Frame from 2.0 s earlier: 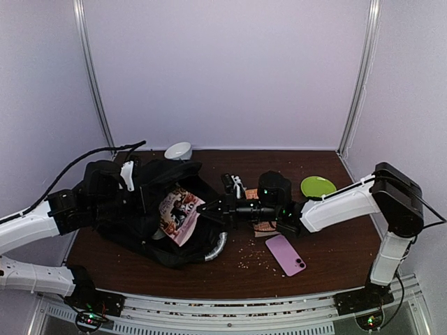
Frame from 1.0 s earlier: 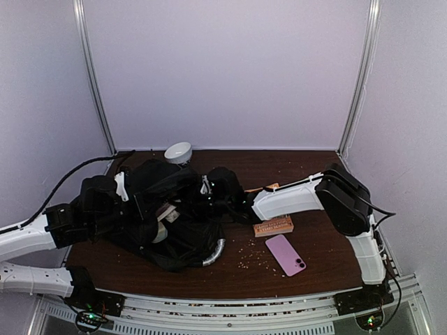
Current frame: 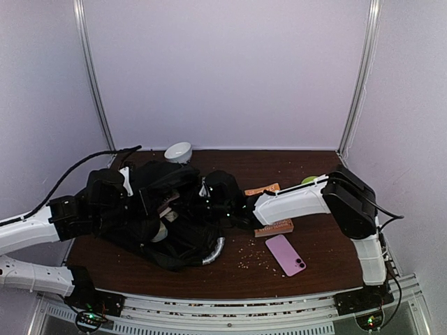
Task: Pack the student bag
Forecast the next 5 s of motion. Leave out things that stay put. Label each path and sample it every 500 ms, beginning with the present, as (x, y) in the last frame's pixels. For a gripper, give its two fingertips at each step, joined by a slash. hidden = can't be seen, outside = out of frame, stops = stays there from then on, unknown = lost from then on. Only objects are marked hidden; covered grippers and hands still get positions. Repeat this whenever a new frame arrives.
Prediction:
left gripper: (161, 200)/(161, 197) (160, 198)/(160, 196) (156, 197)/(156, 194) (161, 194)/(161, 191) (170, 194)/(170, 191) (185, 192)/(185, 183) (205, 175)/(205, 168) (251, 197)/(248, 189) (255, 215)/(253, 205) (251, 221)/(249, 210) (247, 224)/(247, 213)
right gripper: (170, 204)/(172, 208) (162, 198)/(164, 202) (178, 194)/(180, 198) (240, 193)/(243, 195) (274, 210)/(277, 209) (283, 218)/(287, 217) (285, 211)/(289, 216) (279, 210)/(284, 216) (274, 213)/(281, 220) (275, 208)/(282, 215) (274, 203)/(281, 210)

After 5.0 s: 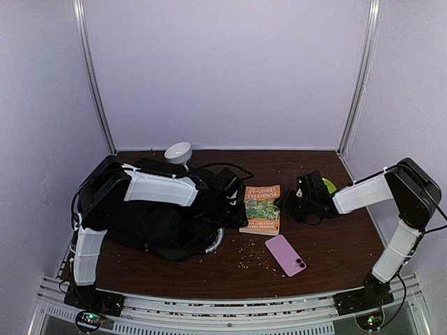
orange Treehouse book: (261, 210) (262, 210) (262, 208) (271, 198) (270, 172) (258, 160) (248, 165) (226, 156) (226, 120) (225, 117) (228, 129)
left gripper: (247, 224)/(247, 213) (245, 223)/(246, 212) (244, 223)/(245, 211) (249, 212)/(249, 203) (232, 151)/(228, 147) (239, 151)/(235, 149) (237, 147)/(235, 148) (217, 142)/(216, 143) (210, 112)/(209, 115) stops
right gripper: (274, 202)/(281, 210) (269, 207)/(278, 213) (272, 204)/(275, 207) (282, 194)/(284, 196) (284, 170)/(286, 173) (276, 161)/(278, 163) (275, 163)/(278, 163) (292, 147)/(296, 145) (270, 143)/(267, 158) (258, 130)/(260, 153) (254, 135)/(257, 142)

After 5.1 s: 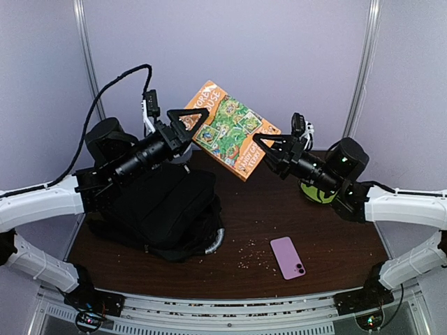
black backpack: (156, 209) (156, 209) (156, 209) (158, 208) (158, 208) (162, 210) (167, 211) (169, 211) (171, 211) (174, 212) (175, 212)
orange Treehouse book: (229, 131) (285, 182) (289, 197) (277, 200) (248, 211) (221, 209) (210, 203) (209, 192) (197, 190) hidden hidden
left gripper: (209, 111)/(205, 116) (191, 222)/(203, 211) (204, 247)/(213, 236) (189, 226)/(194, 221) (167, 196)/(170, 194) (165, 191)/(167, 189) (168, 187)/(170, 184) (171, 187)/(173, 184) (173, 187)/(174, 184) (181, 183)/(181, 180) (187, 182)/(187, 179)
right gripper: (254, 137)/(256, 141) (300, 184)/(302, 186) (304, 199)/(306, 201) (293, 201)/(295, 203) (267, 207)/(269, 210) (241, 204)/(243, 206) (229, 198)/(231, 201) (227, 188)/(229, 192) (209, 183)/(212, 188) (194, 183)/(196, 188) (186, 183)/(188, 190)

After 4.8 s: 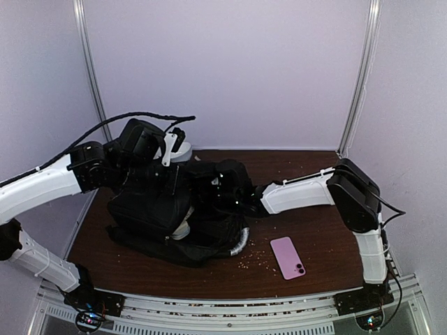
black backpack: (175, 213) (174, 212) (174, 211) (174, 212) (174, 213) (174, 213) (174, 214) (174, 214) (172, 213) (164, 213) (159, 213)
left gripper: (186, 183)/(186, 180) (189, 179)/(189, 177) (188, 178)/(188, 175) (187, 180)/(187, 177) (186, 181)/(186, 178) (187, 183)/(187, 180) (188, 185)/(188, 182) (189, 184)/(189, 181) (193, 194)/(193, 191) (186, 219)/(188, 211) (184, 233)/(187, 222)
right gripper: (183, 183)/(184, 188) (193, 182)/(196, 194) (191, 190)/(194, 194) (191, 191)/(193, 195) (191, 192)/(193, 195) (189, 199)/(191, 202) (176, 197)/(177, 200) (199, 202)/(201, 205) (256, 214)/(259, 213) (271, 242)/(275, 239) (278, 261)/(283, 252)

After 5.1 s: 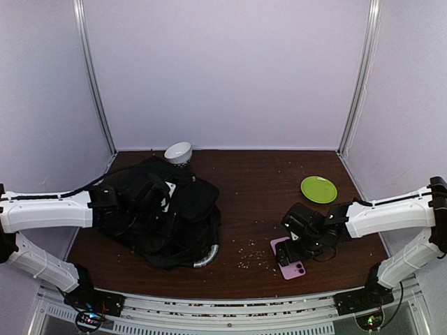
left gripper: (184, 233)/(187, 223) (189, 230)/(191, 220) (190, 228)/(191, 217) (188, 225)/(189, 215) (190, 217)/(191, 207) (196, 211)/(196, 202) (199, 213)/(199, 203) (199, 214)/(199, 204) (200, 214)/(200, 204) (200, 214)/(200, 204) (201, 211)/(201, 201)
right gripper: (279, 264)/(283, 253) (279, 267)/(289, 255) (277, 268)/(291, 256) (275, 269)/(291, 257) (280, 266)/(297, 253) (284, 262)/(299, 248) (282, 262)/(298, 249) stops

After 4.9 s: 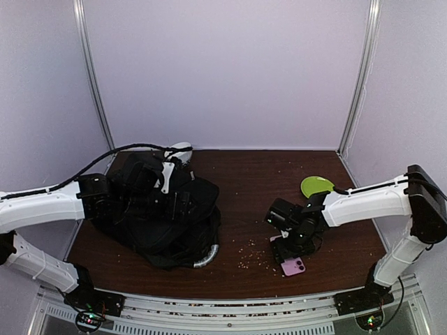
pink smartphone: (288, 255) (291, 254) (293, 253) (274, 252) (272, 252) (272, 252) (272, 252) (272, 252) (257, 256) (241, 260) (240, 261)
left gripper: (200, 211)/(200, 201) (203, 210)/(203, 201) (206, 210)/(207, 200) (216, 207)/(217, 198) (253, 230)/(263, 217) (272, 254)/(285, 238) (277, 269)/(290, 255) (276, 270)/(289, 255) (255, 276)/(268, 262) (238, 281)/(251, 268) (246, 278)/(260, 263)
right gripper: (279, 263)/(296, 252) (282, 263)/(299, 252) (284, 264)/(302, 251) (257, 250)/(268, 245) (300, 231)/(303, 225) (319, 234)/(318, 226) (324, 237)/(321, 229) stops

